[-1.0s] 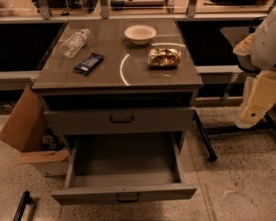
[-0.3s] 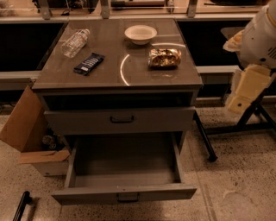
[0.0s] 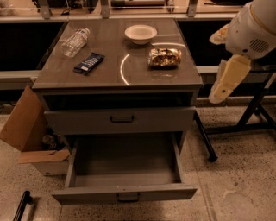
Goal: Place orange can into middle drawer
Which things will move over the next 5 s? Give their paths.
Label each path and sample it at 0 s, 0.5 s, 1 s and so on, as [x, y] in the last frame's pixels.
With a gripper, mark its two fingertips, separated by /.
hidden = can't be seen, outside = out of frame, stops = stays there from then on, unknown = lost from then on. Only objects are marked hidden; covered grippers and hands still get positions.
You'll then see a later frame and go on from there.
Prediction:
crumpled orange can: [165, 58] [165, 58] [165, 58] [165, 58] [165, 58] [164, 59] [159, 62] [155, 64] [156, 62] [152, 73] [147, 88]
robot gripper with yellow fingers: [214, 101]/[210, 40] [193, 88]/[192, 34] [174, 80]/[176, 32] [169, 81]/[172, 37] [164, 82]/[167, 42] [160, 81]/[164, 47] [160, 77]/[161, 55] [160, 74]/[160, 59] [163, 72]/[162, 58] [161, 84]/[160, 68] [156, 100]/[155, 82]

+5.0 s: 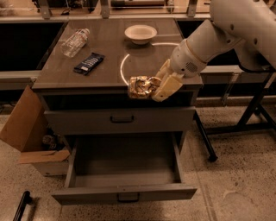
crumpled orange can: [147, 88] [145, 93] [139, 118] [133, 147] [133, 161] [135, 167] [138, 167] [140, 164] [140, 163] [141, 173] [142, 173]
robot gripper with yellow fingers: [156, 100]/[155, 82] [154, 105]/[153, 87] [147, 130]/[147, 114] [141, 158]/[141, 144] [140, 172]/[141, 158] [140, 177]/[142, 164] [141, 177]/[144, 164] [143, 174]/[146, 162] [144, 173]/[146, 161] [140, 178]/[147, 157] [142, 181]/[151, 158]

